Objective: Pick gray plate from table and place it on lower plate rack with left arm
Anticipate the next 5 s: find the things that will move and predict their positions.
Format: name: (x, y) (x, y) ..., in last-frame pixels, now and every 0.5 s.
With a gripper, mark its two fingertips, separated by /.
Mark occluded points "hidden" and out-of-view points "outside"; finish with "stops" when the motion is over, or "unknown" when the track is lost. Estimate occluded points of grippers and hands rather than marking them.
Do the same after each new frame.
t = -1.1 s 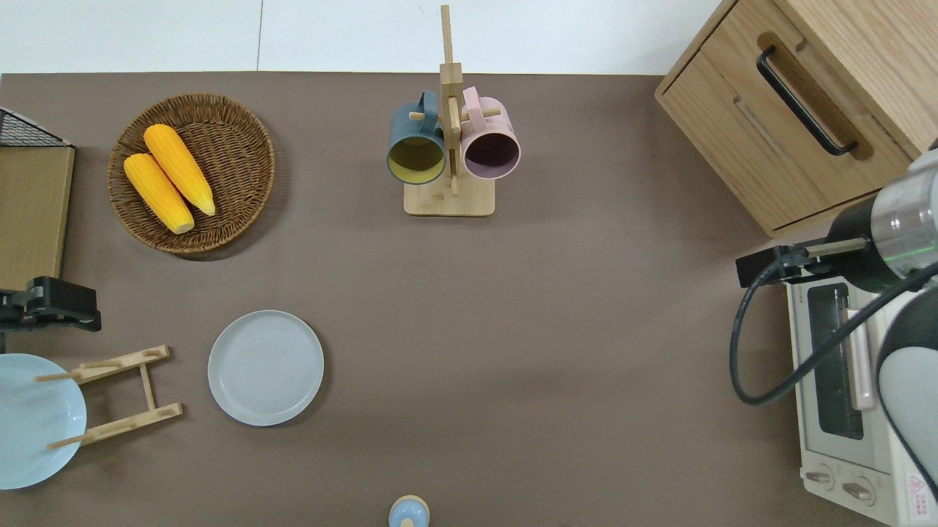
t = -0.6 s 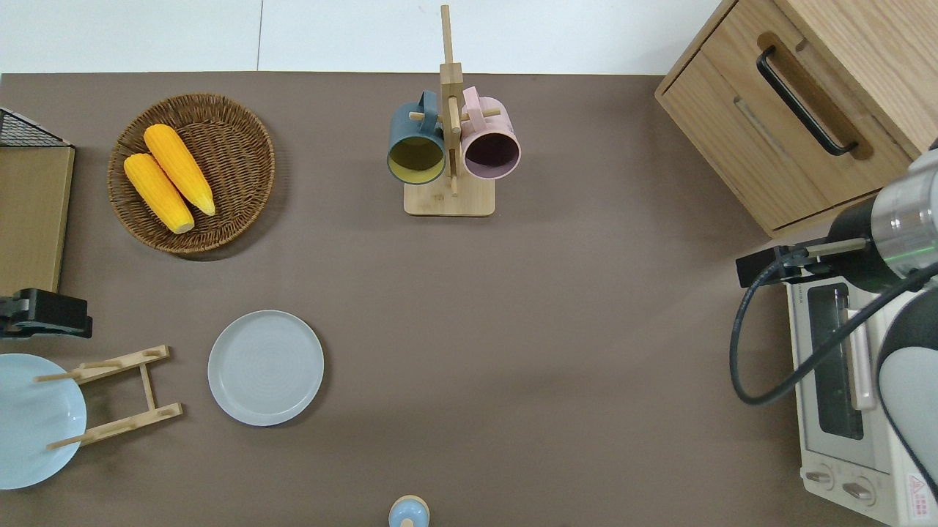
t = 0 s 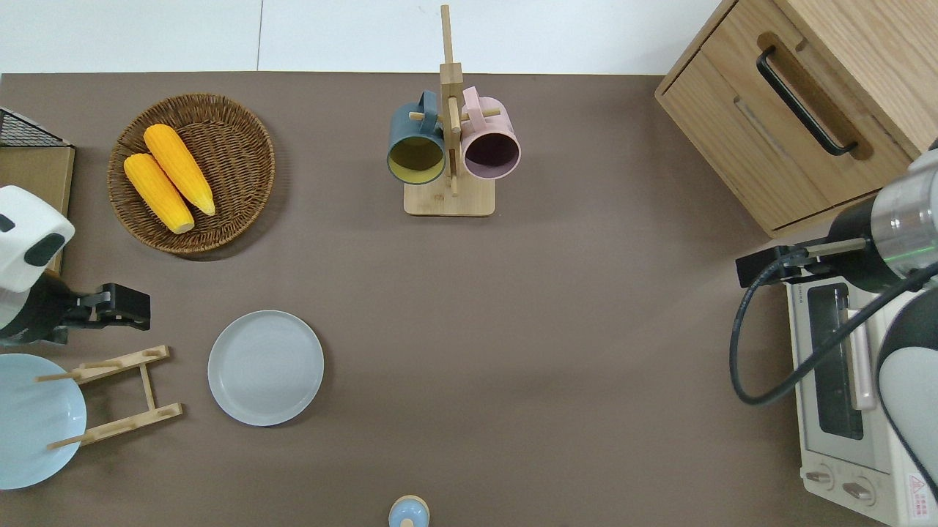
gray plate: (265, 367) (265, 367) (265, 367) (266, 367) (267, 366) (268, 366) (268, 364) (241, 362) (203, 360) (184, 365) (148, 367)
robot's left gripper: (144, 324)/(67, 338) (196, 341)/(132, 354) (221, 355)/(164, 367) (233, 366)/(178, 380) (243, 376)/(192, 391) (228, 384)/(218, 387) (225, 385)/(221, 386) (189, 376)/(185, 378) (133, 379)/(132, 379) (115, 384)/(115, 384) (75, 383)/(75, 384)

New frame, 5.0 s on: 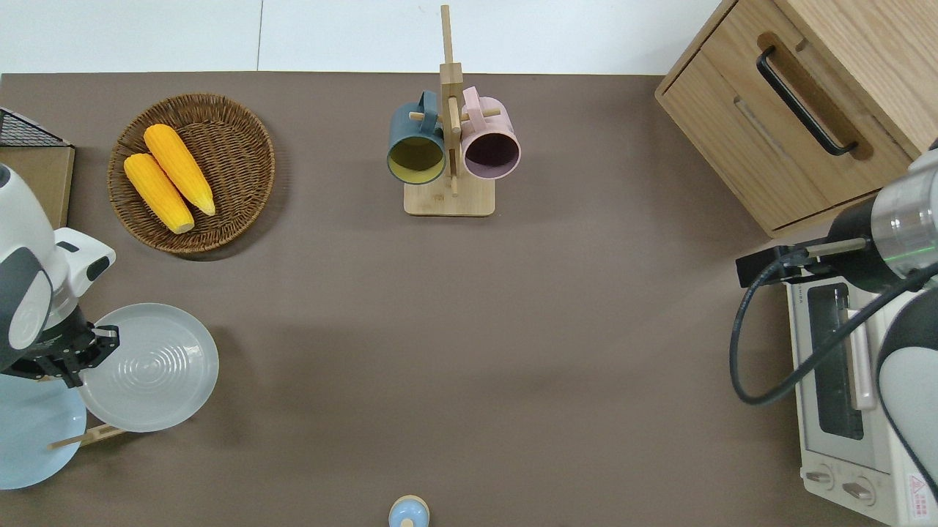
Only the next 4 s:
gray plate: (148, 367) (105, 377) (74, 396) (83, 408) (103, 408) (106, 400) stops
robot's left gripper: (75, 383)/(75, 384) (33, 386)/(33, 386) outside (16, 420)/(16, 420) (58, 411)/(50, 412) (127, 382)/(60, 402) (143, 352)/(69, 375) (152, 328)/(76, 355) (115, 312)/(27, 333)

